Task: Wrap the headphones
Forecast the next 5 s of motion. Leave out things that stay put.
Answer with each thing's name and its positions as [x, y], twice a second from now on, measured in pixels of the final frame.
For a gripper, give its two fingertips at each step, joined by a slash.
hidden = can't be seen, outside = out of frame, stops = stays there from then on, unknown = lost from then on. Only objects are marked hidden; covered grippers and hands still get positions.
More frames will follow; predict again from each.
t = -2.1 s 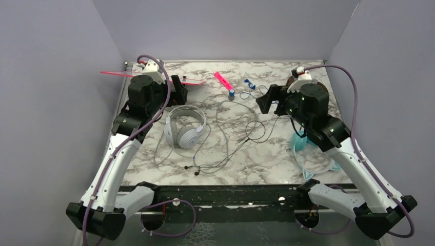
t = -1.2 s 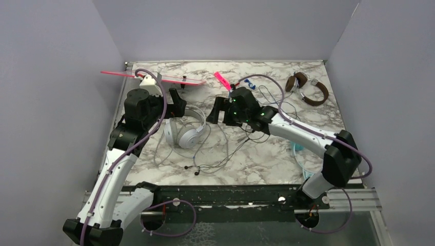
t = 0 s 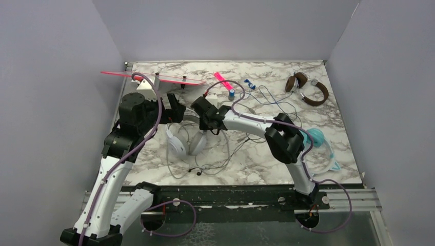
white headphones with grey cable: [186, 135] [221, 121] [226, 119] [224, 119] [222, 119] [220, 110] [214, 64] [211, 24] [200, 18] [190, 12] [184, 8]
robot's left gripper: [165, 106]/[185, 107] [184, 96]/[200, 97] [196, 107]/[213, 109] [189, 107]/[201, 109] [195, 114]/[198, 114] [192, 117]/[192, 117] [186, 68]/[186, 68] [182, 37]/[182, 37] [180, 33]/[180, 33] [154, 9]/[154, 9] [152, 12]/[152, 12]
robot's right gripper: [203, 126]/[204, 126] [234, 91]/[235, 90] [229, 93]/[230, 92] [228, 95]/[229, 94] [223, 98]/[224, 97] [245, 83]/[264, 75] [273, 93]/[287, 94] [258, 108]/[264, 102] [232, 123]/[234, 115] [232, 137]/[238, 131] [232, 118]/[239, 109]

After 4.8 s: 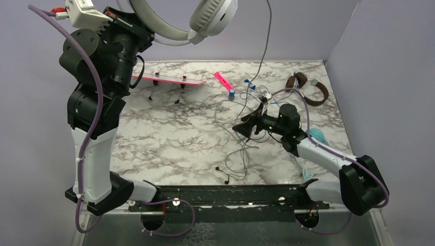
white headphones with grey cable: [184, 8] [185, 9] [188, 10] [219, 68] [233, 132] [237, 150] [242, 139] [233, 106] [221, 67] [215, 48] [213, 41]
robot's left gripper: [150, 11]/[150, 11] [153, 12]/[153, 12] [153, 10]/[153, 10] [195, 28]/[195, 28] [222, 117]/[222, 117] [225, 138]/[225, 138] [225, 129]/[225, 129] [210, 101]/[210, 101] [197, 73]/[197, 73] [188, 59]/[188, 59] [184, 57]/[184, 57]
robot's right gripper: [233, 127]/[240, 119] [231, 122]/[236, 115] [234, 132]/[238, 126] [249, 115]/[249, 115] [250, 81]/[250, 81] [251, 55]/[251, 55] [245, 66]/[245, 65] [261, 74]/[261, 74] [249, 109]/[251, 109] [253, 105]/[266, 102] [255, 95]/[265, 86]

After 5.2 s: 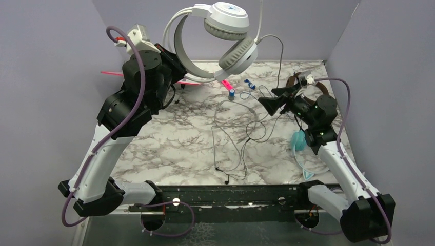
white headphones with grey cable: [213, 41] [215, 41] [219, 65] [231, 101] [240, 98] [251, 71] [238, 42] [226, 27] [221, 43] [218, 69] [222, 85]
robot's left gripper: [183, 56]/[183, 56] [186, 56]/[186, 56] [188, 63]/[188, 63] [202, 94]/[202, 94] [220, 88]/[220, 88] [242, 69]/[242, 69] [215, 45]/[215, 45] [196, 39]/[196, 39] [189, 47]/[189, 47] [179, 60]/[179, 60] [187, 77]/[187, 77]
robot's right gripper: [260, 97]/[272, 89] [262, 100]/[274, 95] [296, 62]/[296, 61] [293, 29]/[293, 28] [260, 61]/[260, 61] [222, 80]/[222, 80] [219, 102]/[219, 102] [210, 109]/[210, 109] [217, 113]/[217, 113] [230, 116]/[231, 116] [244, 112]/[244, 112]

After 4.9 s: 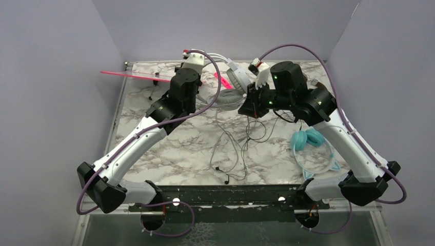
white headphones with grey cable: [222, 83] [222, 92] [219, 99] [217, 106] [216, 111] [216, 114] [217, 117] [220, 110] [225, 91] [228, 69] [224, 43]
robot's left gripper: [186, 73]/[186, 73] [186, 86]/[186, 86] [184, 95]/[184, 95] [178, 103]/[178, 103] [184, 105]/[184, 105] [188, 102]/[189, 102] [193, 105]/[193, 105] [195, 102]/[195, 102] [202, 85]/[202, 85] [200, 59]/[200, 59] [192, 38]/[192, 38]
robot's right gripper: [240, 110]/[241, 110] [246, 119]/[247, 119] [250, 111]/[251, 111] [269, 98]/[271, 98] [262, 72]/[264, 71] [248, 63]/[249, 63] [235, 70]/[236, 69] [231, 82]/[231, 81] [218, 88]/[218, 87] [207, 94]/[208, 93] [203, 110]/[203, 110]

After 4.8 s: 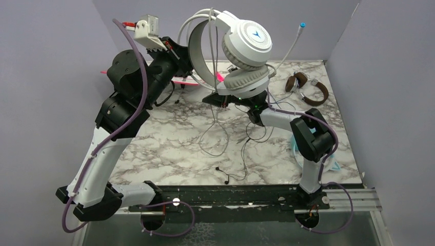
white headphones with grey cable: [227, 52] [219, 29] [205, 18] [207, 49] [209, 81] [213, 101] [217, 113] [218, 120] [218, 117] [229, 113] [241, 94]
robot's left gripper: [199, 47]/[199, 47] [184, 29]/[184, 29] [165, 23]/[165, 23] [166, 28]/[166, 27] [168, 63]/[168, 63] [183, 87]/[184, 87] [191, 92]/[191, 92] [197, 97]/[197, 97] [194, 97]/[194, 97] [210, 94]/[210, 94] [216, 74]/[216, 74]
robot's right gripper: [203, 100]/[203, 99] [210, 122]/[210, 122] [212, 137]/[212, 136] [217, 141]/[217, 141] [248, 98]/[248, 98] [262, 83]/[263, 83] [267, 84]/[267, 84] [254, 78]/[254, 77] [252, 84]/[252, 84] [234, 91]/[235, 90] [225, 96]/[225, 96]

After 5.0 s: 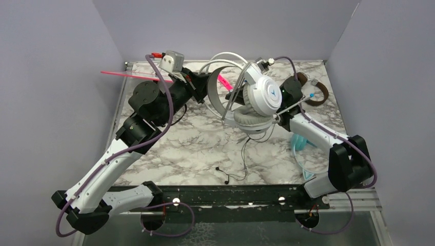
white headphones with grey cable: [241, 94] [235, 60] [222, 26] [220, 47] [217, 68] [213, 93] [216, 111] [215, 123] [213, 126] [222, 105] [228, 79]
robot's left gripper: [216, 74]/[216, 74] [204, 53]/[204, 53] [184, 20]/[184, 20] [170, 22]/[170, 22] [186, 61]/[186, 61] [179, 75]/[179, 75] [189, 84]/[189, 84] [197, 97]/[197, 97] [196, 99]/[196, 99] [210, 94]/[210, 94] [200, 62]/[200, 62]
robot's right gripper: [225, 96]/[225, 96] [211, 101]/[211, 100] [207, 113]/[207, 113] [217, 129]/[217, 129] [246, 109]/[246, 109] [259, 97]/[259, 96] [260, 94]/[260, 93] [247, 93]/[247, 93] [232, 100]/[233, 99] [220, 105]/[220, 104] [211, 97]/[212, 96]

